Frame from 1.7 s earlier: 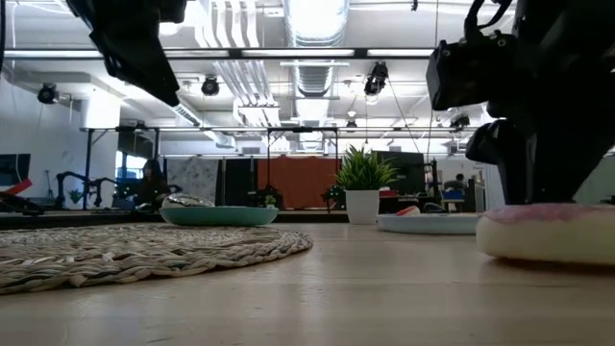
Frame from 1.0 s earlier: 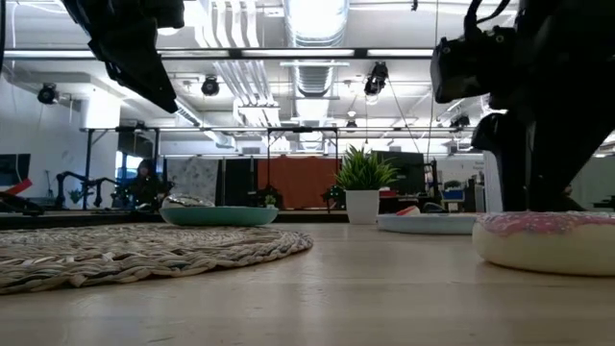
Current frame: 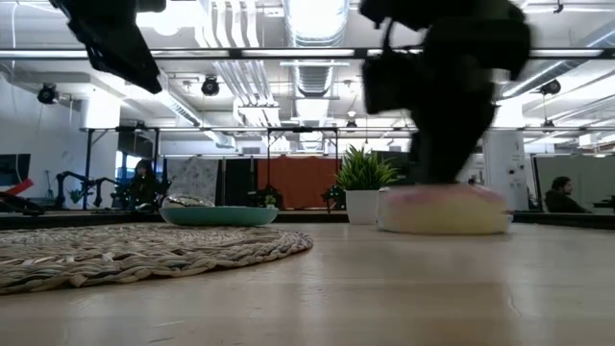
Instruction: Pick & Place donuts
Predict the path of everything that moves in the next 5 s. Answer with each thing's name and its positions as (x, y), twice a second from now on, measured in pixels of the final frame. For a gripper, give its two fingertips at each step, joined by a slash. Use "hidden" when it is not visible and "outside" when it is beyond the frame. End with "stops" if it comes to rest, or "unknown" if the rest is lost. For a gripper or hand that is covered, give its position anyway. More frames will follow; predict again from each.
pink frosted donut: (444, 210) (368, 206) (292, 203) (232, 201) (236, 201) stops
robot's left gripper: (161, 86)/(159, 73) (138, 70)/(138, 56) (143, 74)/(148, 60) (141, 75)/(145, 61) (136, 81)/(141, 71) (138, 81)/(143, 71) (193, 87)/(198, 73) (200, 91)/(204, 77) (168, 65)/(170, 50) (169, 78)/(166, 58) (153, 112)/(149, 94)
robot's right gripper: (431, 207)/(431, 208) (303, 147)/(304, 147) (233, 161)/(234, 161) (243, 198)/(244, 198) (249, 200)/(260, 200) (246, 147)/(257, 151) (293, 122)/(301, 132) (378, 67)/(386, 80) (439, 43)/(443, 65) (457, 34)/(453, 59) (474, 45)/(467, 69)

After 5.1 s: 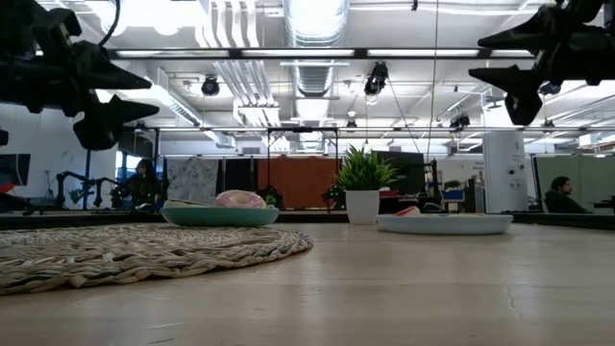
robot's left gripper: (152, 114)/(148, 96) (153, 119)/(150, 102) (152, 113)/(147, 95) (151, 100)/(143, 79) (149, 95)/(140, 75) (150, 96)/(141, 75) (150, 96)/(141, 75) (158, 100)/(150, 92) stops
robot's right gripper: (476, 47)/(469, 72) (476, 85)/(471, 107) (477, 94)/(472, 116) (481, 76)/(475, 99) (484, 74)/(477, 98) (481, 79)/(475, 102) (481, 79)/(475, 102) (481, 79)/(475, 102) (481, 79)/(475, 102) (481, 79)/(475, 102) (484, 76)/(476, 95)

